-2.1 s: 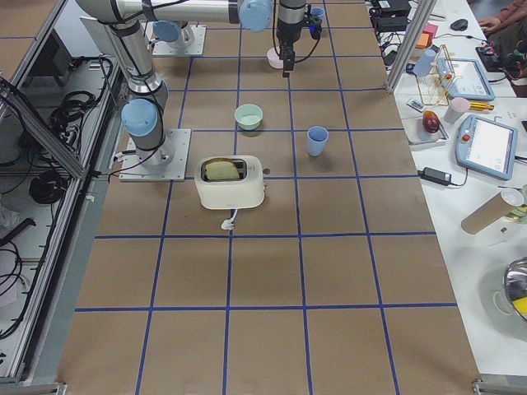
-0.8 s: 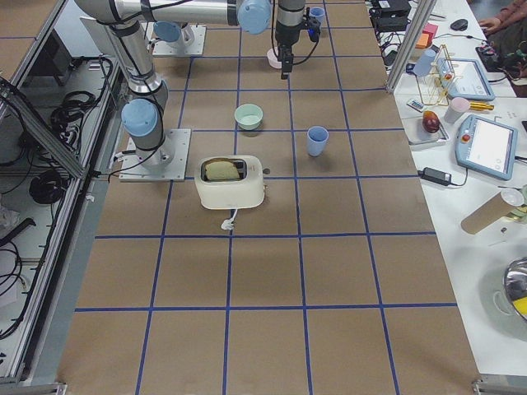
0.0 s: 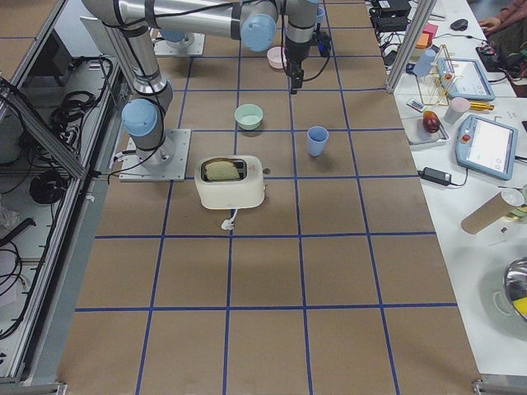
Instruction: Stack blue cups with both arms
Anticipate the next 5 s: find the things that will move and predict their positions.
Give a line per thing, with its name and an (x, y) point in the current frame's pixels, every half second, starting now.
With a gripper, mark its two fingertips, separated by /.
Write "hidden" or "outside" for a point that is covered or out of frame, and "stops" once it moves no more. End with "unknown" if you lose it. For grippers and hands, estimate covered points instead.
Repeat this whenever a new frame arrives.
blue cup: (317, 141) (317, 141) (317, 141) (316, 141) (316, 142) (315, 142) (320, 134) (321, 130) (321, 128) stops
blue cup: (316, 20) (316, 21) (315, 21) (315, 21) (319, 25) (323, 28) (316, 55) hidden hidden hidden hidden
robot's left gripper: (312, 11)/(313, 21) (313, 12)/(314, 21) (314, 17)/(315, 24) (315, 21)/(315, 21) (319, 17)/(319, 17) (325, 28)/(326, 29) (320, 55)/(320, 55) (311, 72)/(311, 72) (319, 79)/(319, 79) (318, 78)/(318, 79) (314, 78)/(314, 79)
robot's right gripper: (289, 76)/(293, 93) (321, 114)/(325, 132) (325, 131)/(330, 149) (321, 135)/(325, 153) (317, 138)/(321, 155) (316, 145)/(317, 148) (323, 139)/(324, 140) (326, 131)/(327, 132) stops

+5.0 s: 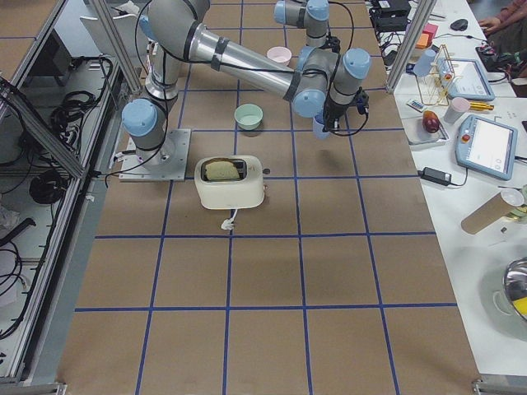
blue cup: (321, 124) (322, 124) (322, 123) (322, 123) (321, 111) (317, 77) (315, 57) (314, 59) (313, 61) (312, 63) (311, 66)
robot's left gripper: (314, 78)/(314, 79) (312, 80)/(312, 80) (310, 80)/(310, 80) (309, 77)/(310, 82) (317, 52)/(321, 64) (319, 12)/(322, 23) outside/(301, 3) outside/(282, 7) outside stops
robot's right gripper: (324, 130)/(325, 131) (325, 129)/(325, 130) (325, 129)/(325, 130) (325, 128)/(325, 129) (324, 123)/(324, 124) (319, 81)/(319, 82) (311, 60)/(310, 61) (309, 59)/(309, 60) (311, 63)/(311, 64) (311, 65)/(310, 66) (314, 58)/(309, 70)

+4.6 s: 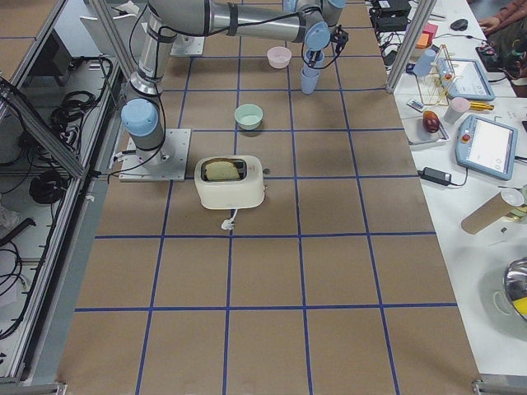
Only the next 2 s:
robot's right gripper: (311, 65)/(310, 66) (315, 57)/(310, 71) (316, 63)/(316, 78) (296, 67)/(297, 84) (286, 62)/(287, 78)

